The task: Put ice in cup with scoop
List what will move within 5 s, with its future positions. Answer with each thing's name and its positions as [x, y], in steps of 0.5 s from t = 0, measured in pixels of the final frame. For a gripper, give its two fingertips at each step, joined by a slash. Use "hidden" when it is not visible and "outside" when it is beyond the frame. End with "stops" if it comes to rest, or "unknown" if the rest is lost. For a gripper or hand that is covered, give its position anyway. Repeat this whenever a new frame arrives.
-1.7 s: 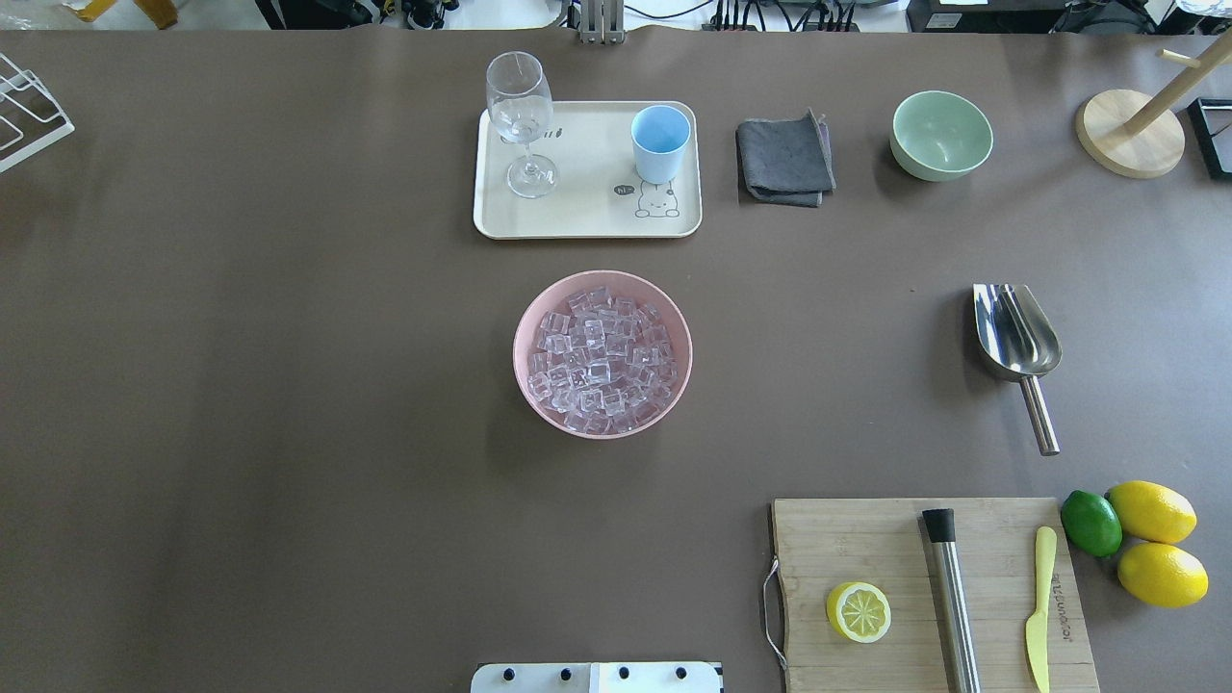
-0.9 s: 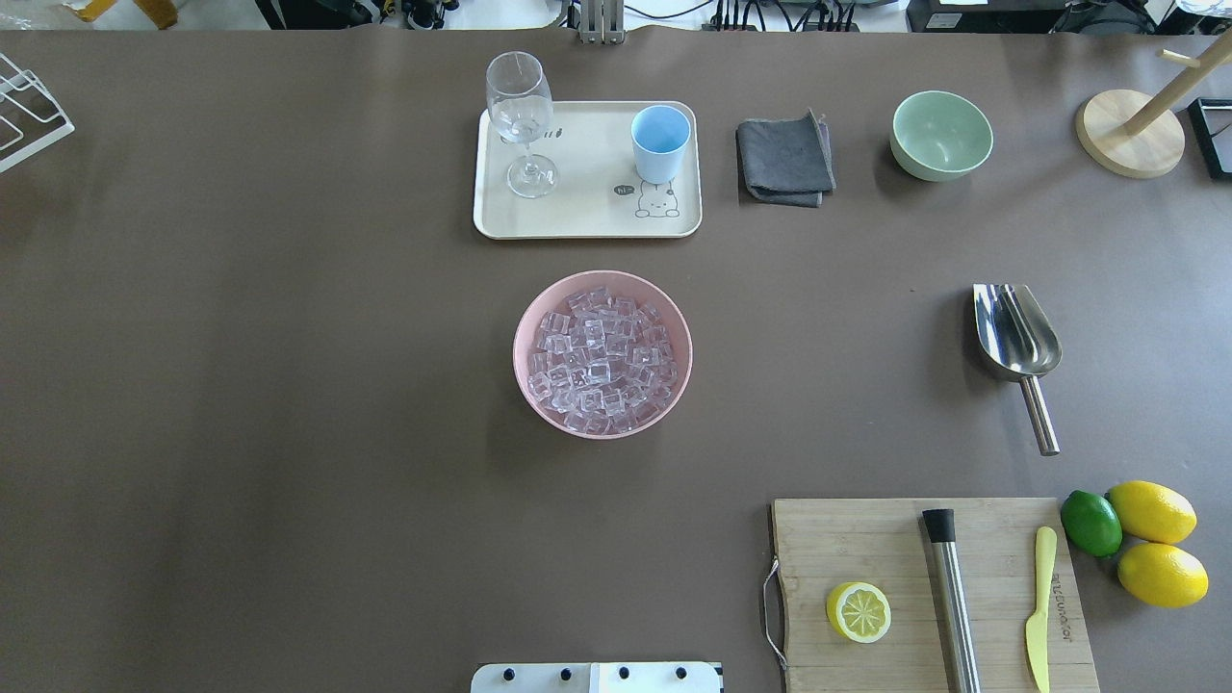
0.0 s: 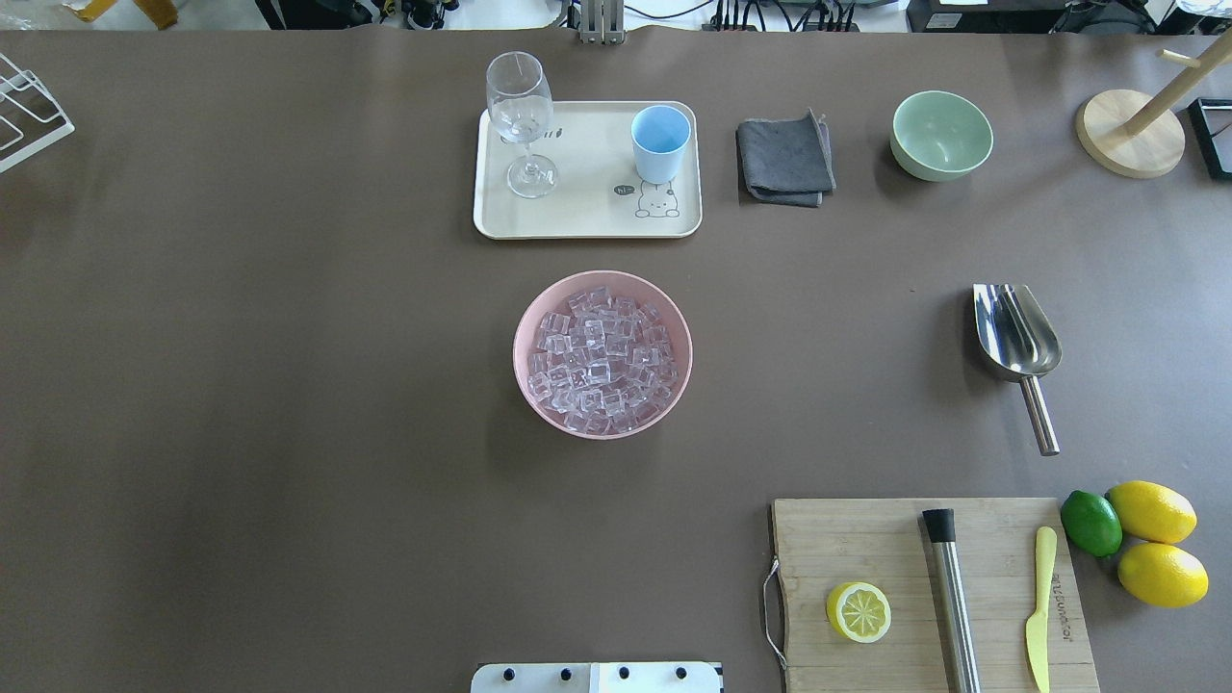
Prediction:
metal scoop: [1020, 350] [1020, 350] [1020, 350] [1020, 350] [1020, 350] [1020, 350] [1020, 350] [1021, 324] [1022, 294] [1010, 259] [953, 243]
robot's left gripper: outside outside/[19, 312] [118, 281]/[166, 310] [198, 285]/[237, 323] [216, 264]/[251, 309] [274, 281]/[297, 336] [352, 320]/[361, 388] [409, 343]/[410, 414] [443, 329]/[447, 399] [451, 315]/[456, 382] [481, 311]/[481, 377]
robot's right gripper: outside [1228, 286]/outside [1119, 316]/[1188, 326] [1062, 363]/[1130, 370] [1020, 410]/[1089, 412] [1007, 430]/[1077, 430] [1007, 431]/[1071, 431] [1026, 433]/[1042, 433] [1031, 411]/[1049, 410] [1049, 356]/[1063, 348] [1032, 297]/[1042, 280]

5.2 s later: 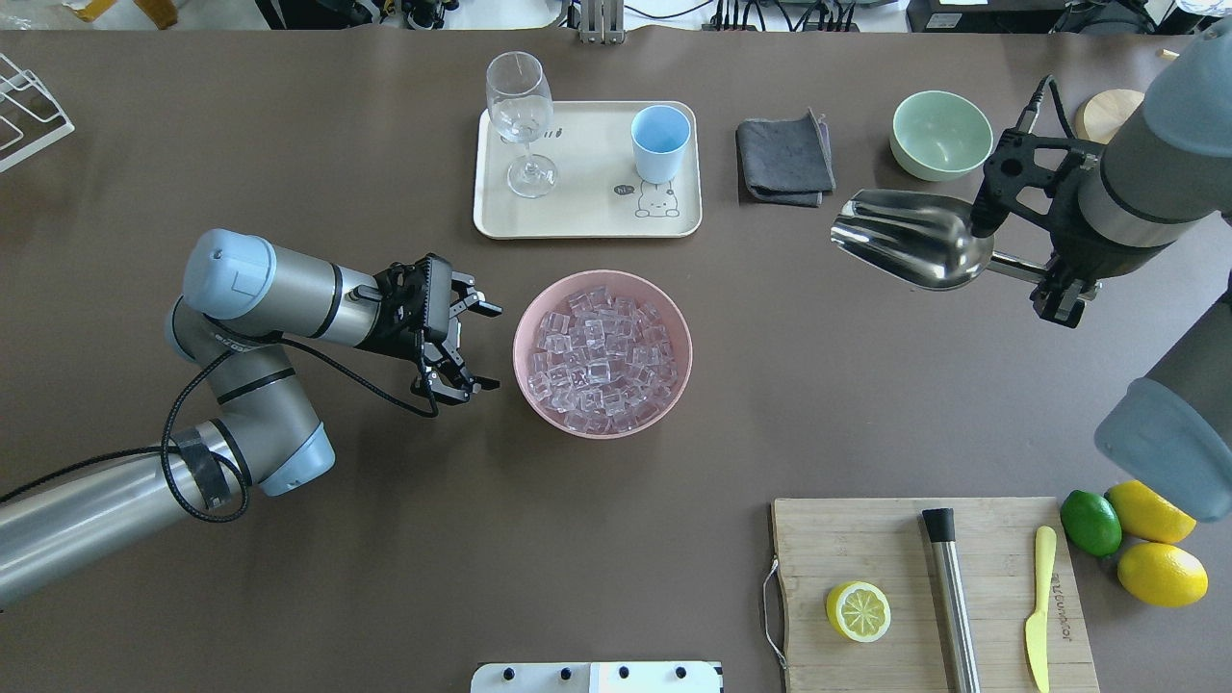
metal scoop: [932, 244] [903, 277] [855, 292] [806, 305] [773, 317] [741, 329] [719, 338] [706, 342] [693, 346] [696, 345] [705, 343]
robot's left gripper: [494, 317]/[490, 383] [515, 329]/[509, 394] [528, 336]/[524, 401] [539, 345]/[534, 410] stops
robot's right gripper: [1037, 300]/[1044, 281] [1022, 311]/[1024, 290] [994, 324]/[993, 302] [922, 300]/[920, 279] [873, 310]/[869, 290] [852, 325]/[849, 306] [823, 324]/[821, 305] [806, 331]/[805, 312] [797, 334]/[796, 315] [794, 334]/[793, 315] [825, 331]/[823, 311]

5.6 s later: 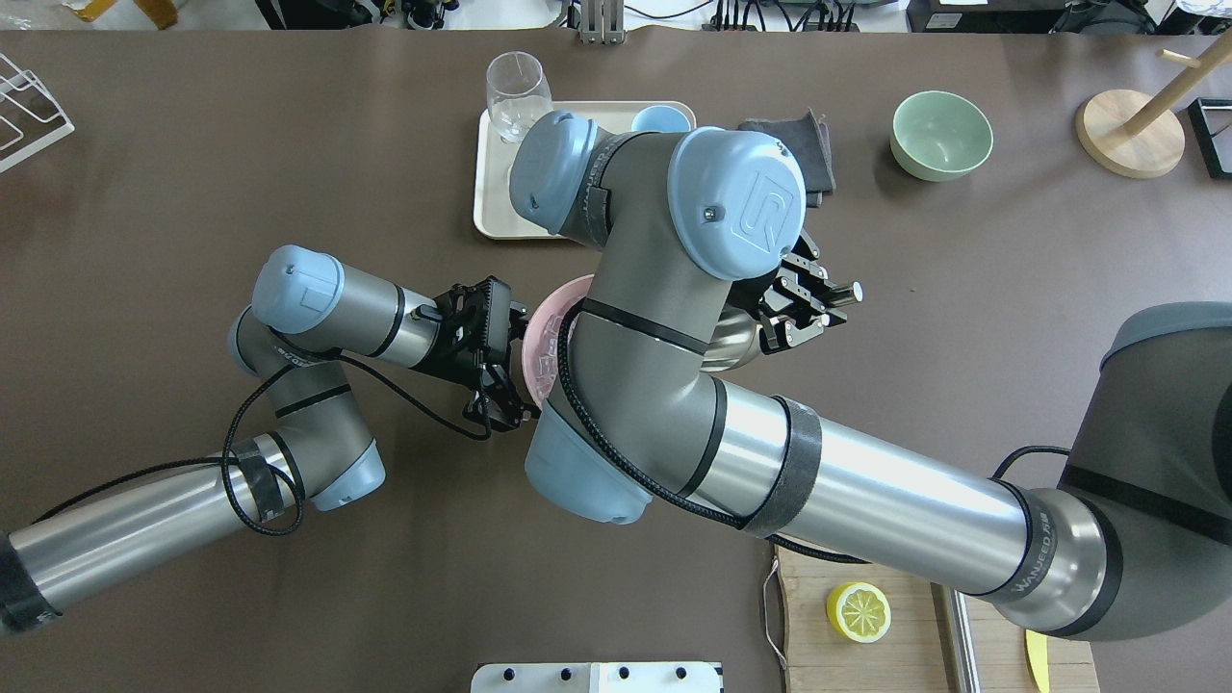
metal scoop: [716, 341] [708, 339] [700, 338] [688, 338] [674, 341] [661, 341] [656, 340] [659, 337] [669, 335] [665, 335] [659, 333]
robot's left gripper: [544, 348]/[539, 413] [543, 347]/[538, 413] [544, 346]/[538, 412] [543, 345]/[538, 411] [542, 345]/[536, 412] [541, 345]/[535, 412] [541, 345]/[535, 412] [531, 335]/[526, 400] [514, 291]/[506, 353] [530, 284]/[522, 345] [533, 286]/[525, 347]
robot's right gripper: [837, 321]/[835, 301] [826, 321]/[826, 302] [820, 321]/[820, 302] [809, 326]/[809, 307] [793, 330]/[794, 311] [766, 340]/[769, 321] [745, 348]/[750, 330] [751, 354]/[757, 336] [769, 367]/[775, 349] [764, 368]/[771, 351] [758, 369]/[765, 352]

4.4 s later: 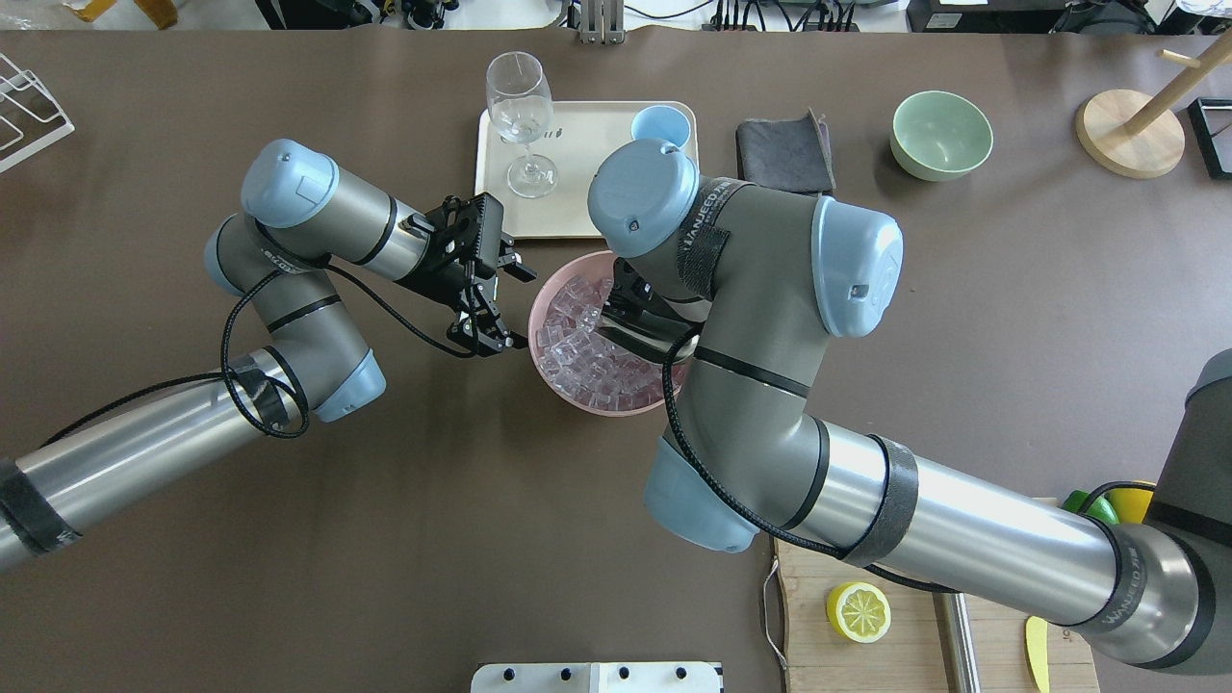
metal scoop: [666, 335] [661, 333] [648, 333] [636, 331] [626, 321] [622, 312] [662, 240] [674, 135] [679, 112] [707, 169] [738, 237]
robot's left gripper: [528, 283]/[521, 344] [532, 285]/[525, 346] [531, 287]/[524, 348] [524, 290]/[516, 352] [518, 293]/[509, 355] [518, 293]/[509, 356] [517, 292]/[509, 355] [515, 292]/[506, 355] [509, 295]/[500, 358] stops
robot's right gripper: [764, 368]/[770, 351] [762, 369]/[768, 352] [740, 371]/[747, 355] [720, 377]/[728, 361] [717, 378]/[726, 361] [714, 379]/[724, 363] [747, 329]/[759, 314] [723, 246]/[738, 234] [714, 228]/[730, 217] [754, 285]/[770, 274] [825, 339]/[840, 325]

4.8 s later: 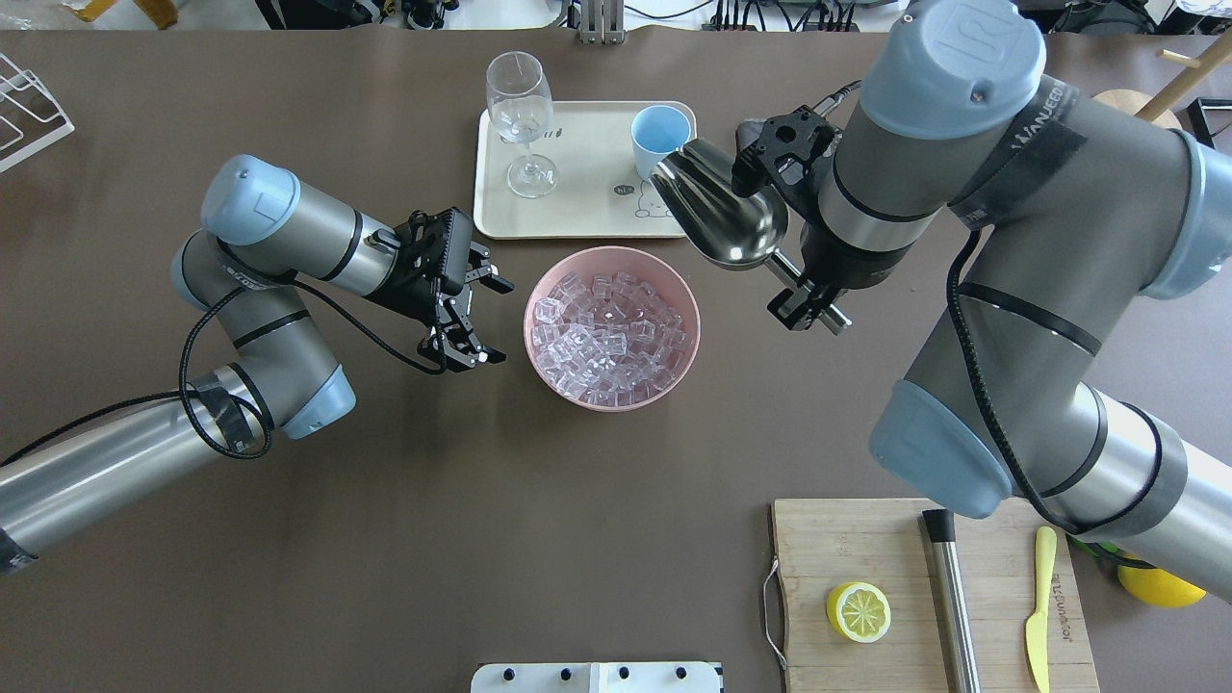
metal scoop: [730, 216] [750, 269] [756, 298] [753, 314] [732, 314] [722, 311] [706, 306] [680, 301] [659, 299] [652, 301] [650, 303]
robot's right gripper: [799, 321]/[813, 308] [856, 356]/[869, 340] [857, 367]/[868, 349] [847, 396]/[856, 377] [827, 387]/[835, 368] [826, 381]/[834, 362] [810, 374]/[818, 356] [785, 363]/[792, 346] [763, 357]/[771, 339] [750, 356]/[757, 339] [737, 360]/[745, 344]

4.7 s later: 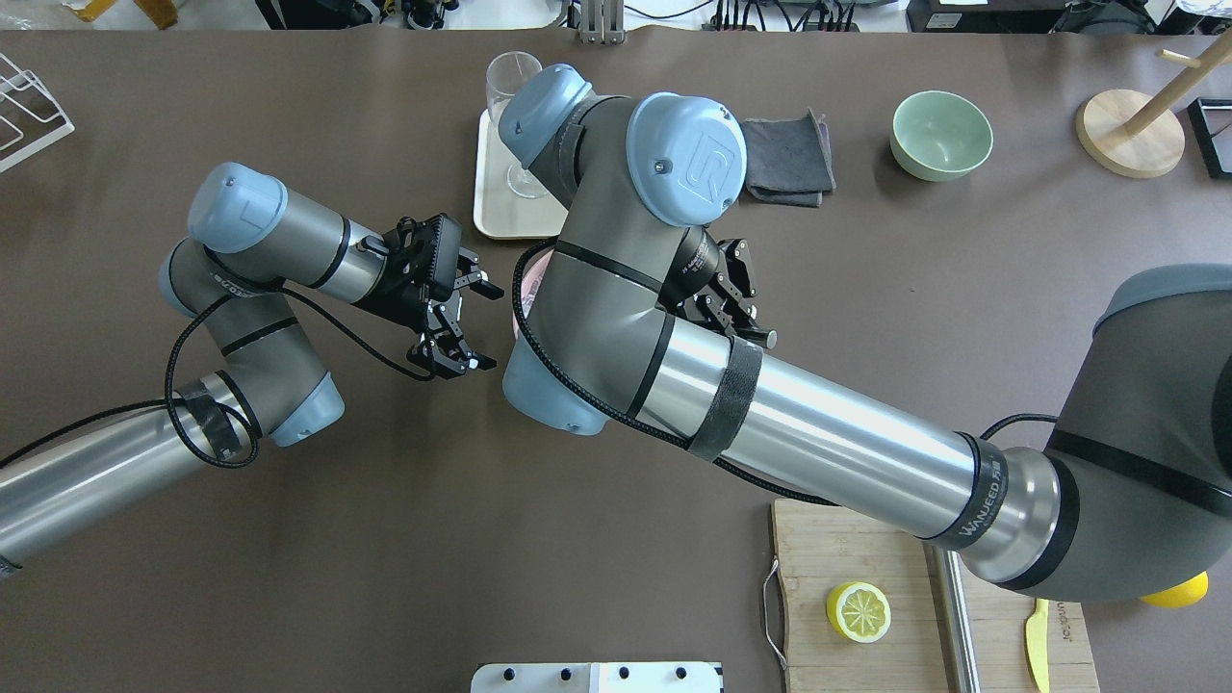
metal scoop: [651, 302] [650, 304] [649, 305] [647, 306] [641, 305] [636, 304] [623, 292] [624, 270] [660, 198] [698, 157] [707, 151]
robot's right gripper: [747, 359]/[755, 342] [732, 360]/[741, 344] [728, 363]/[737, 347] [719, 362]/[728, 346] [706, 356]/[716, 341] [705, 356]/[715, 341] [705, 354]/[715, 339] [706, 351]/[717, 336] [731, 301]/[743, 287] [745, 260]/[760, 250] [756, 252]/[770, 242]

